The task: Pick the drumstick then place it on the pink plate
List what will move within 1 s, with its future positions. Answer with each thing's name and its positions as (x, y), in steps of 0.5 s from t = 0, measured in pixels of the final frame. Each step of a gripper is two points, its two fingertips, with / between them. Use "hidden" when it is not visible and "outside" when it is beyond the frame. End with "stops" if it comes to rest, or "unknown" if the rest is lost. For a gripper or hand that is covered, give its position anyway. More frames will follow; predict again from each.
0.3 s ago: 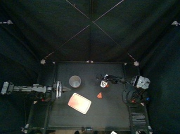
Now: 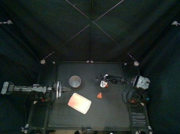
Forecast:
right gripper: (105, 86)/(107, 84) (98, 89)/(98, 86) (84, 100)/(84, 97)

